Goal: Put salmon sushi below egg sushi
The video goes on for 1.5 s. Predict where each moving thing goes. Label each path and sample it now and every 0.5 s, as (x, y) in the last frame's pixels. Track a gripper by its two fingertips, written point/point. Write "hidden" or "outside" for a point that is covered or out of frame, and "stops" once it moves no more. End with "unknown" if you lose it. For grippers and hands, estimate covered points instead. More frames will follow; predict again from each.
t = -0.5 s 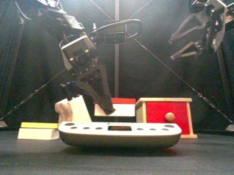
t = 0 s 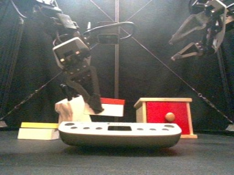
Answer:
red-topped wooden salmon sushi: (104, 107) (45, 102) (21, 116) (7, 129)
left gripper: (99, 113)/(99, 111) (34, 107)/(45, 107) (10, 123)/(20, 120) (0, 135)/(7, 130)

